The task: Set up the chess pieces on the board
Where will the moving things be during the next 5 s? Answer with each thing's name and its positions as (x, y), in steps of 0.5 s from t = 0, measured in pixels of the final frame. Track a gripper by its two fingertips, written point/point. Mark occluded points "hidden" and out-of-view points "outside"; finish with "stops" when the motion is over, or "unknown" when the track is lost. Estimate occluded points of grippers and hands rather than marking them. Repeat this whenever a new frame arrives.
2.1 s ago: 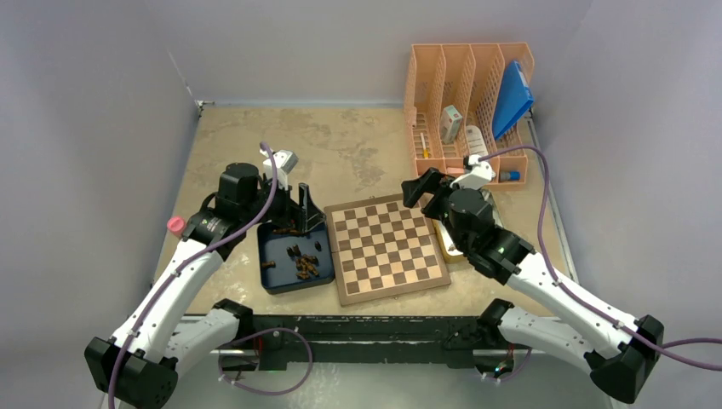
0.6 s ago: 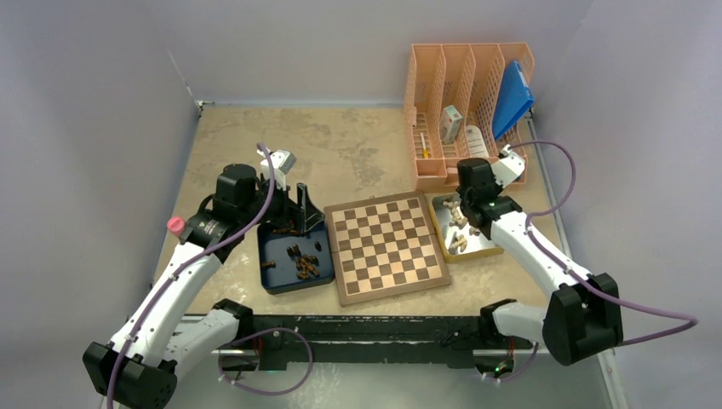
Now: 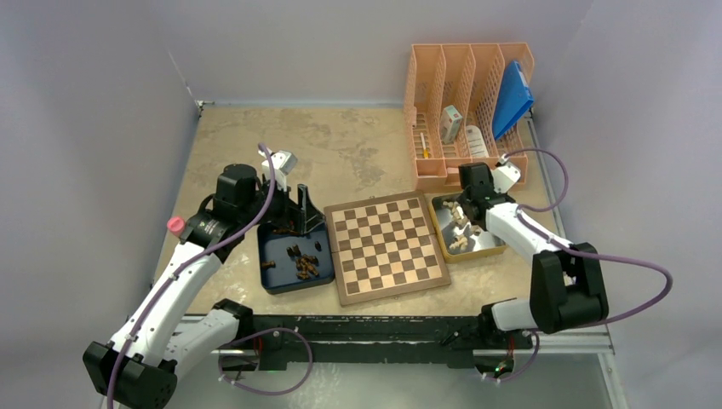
light wooden chess piece: (468, 220) (468, 220) (467, 217) (461, 207) (433, 192) (390, 204) (381, 207) hidden hidden hidden hidden
robot's right gripper: (470, 199)/(479, 206) (468, 204)/(476, 210) (472, 205)/(475, 208) (478, 188)/(481, 190) (433, 175)/(437, 176) (389, 195)/(392, 196) (380, 197)/(384, 198) (379, 199)/(383, 199) (379, 198)/(383, 198) (378, 197)/(386, 198) (380, 194)/(394, 195)

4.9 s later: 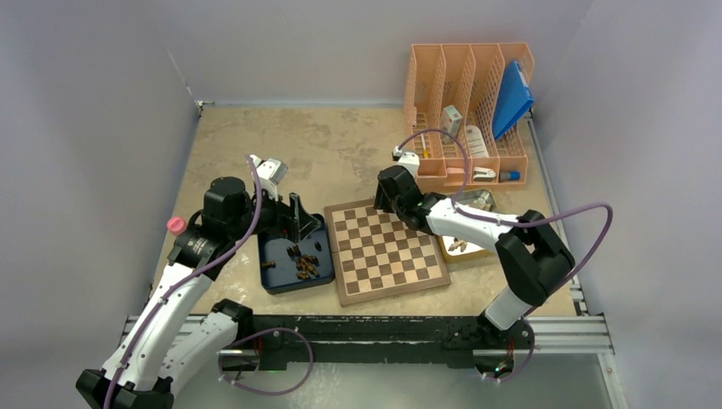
light wooden chess piece: hidden hidden (460, 224) (460, 225) (460, 226) (461, 226) (461, 226) (460, 220) (449, 207) (421, 204) (405, 208)
robot's right gripper: (378, 196)/(392, 198) (416, 176)/(427, 179) (454, 197)/(463, 201) (464, 205)/(473, 211) (464, 209)/(472, 216) (466, 213)/(469, 216) (471, 213)/(473, 214) (477, 198)/(479, 200) (460, 190)/(463, 191) (422, 196)/(425, 197) (402, 200)/(405, 201)

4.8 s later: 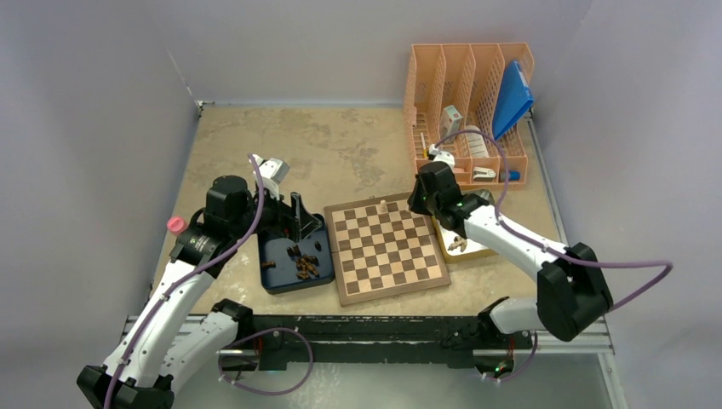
light wooden chess piece: (410, 208) (395, 207) stops
robot's right gripper: (410, 200)/(413, 201) (396, 197)/(399, 198) (395, 199)/(398, 199) (394, 198)/(397, 198) (393, 198)/(396, 198) (391, 197)/(397, 198) (397, 189)/(406, 190) (445, 181)/(452, 184) (467, 195)/(474, 199) (468, 197)/(474, 201) (467, 202)/(472, 205)

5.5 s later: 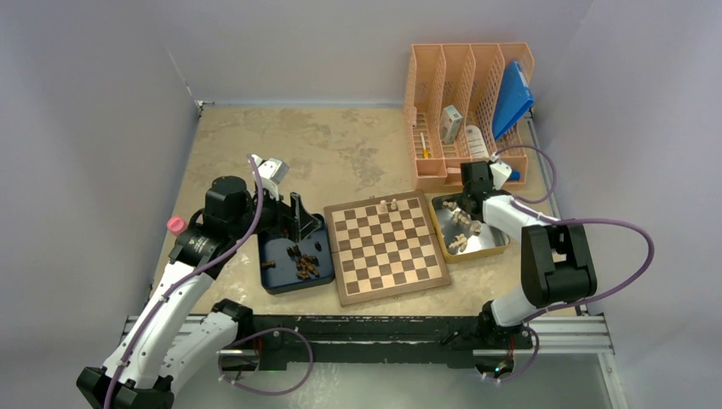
light wooden pawn: (466, 211) hidden hidden hidden hidden hidden hidden hidden hidden (415, 211) (415, 211)
robot's right gripper: (468, 203)/(471, 205) (469, 192)/(471, 193) (428, 190)/(430, 190) (416, 207)/(418, 207) (417, 207)/(419, 208) (415, 206)/(418, 207) (414, 205)/(419, 206) (416, 205)/(420, 206) (414, 205)/(419, 207) (421, 189)/(428, 191) (452, 191)/(458, 194)

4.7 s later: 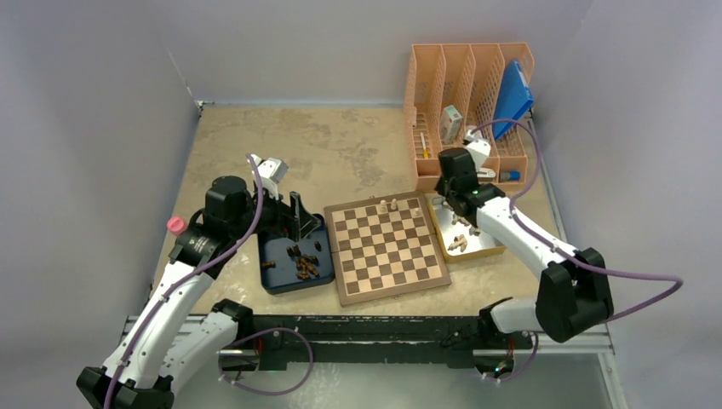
robot's right gripper: (444, 181)/(450, 183) (454, 201)/(461, 204) (457, 196)/(464, 200) (457, 196)/(463, 199) (457, 197)/(461, 198) (457, 197)/(461, 198) (456, 197)/(461, 198) (457, 198)/(460, 199) (463, 195)/(465, 195) (453, 185)/(456, 186) (410, 197)/(412, 198)

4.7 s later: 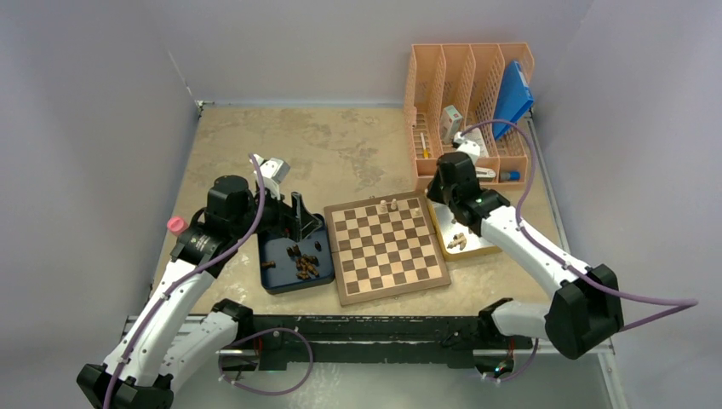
robot's right gripper: (431, 185)/(433, 186) (402, 207)/(404, 207) (402, 208)/(404, 209) (404, 209)/(407, 210) (404, 208)/(408, 209) (405, 208)/(409, 209) (403, 207)/(411, 208) (411, 195)/(420, 197) (462, 182)/(470, 187) (475, 190)/(483, 196) (475, 193)/(482, 198)

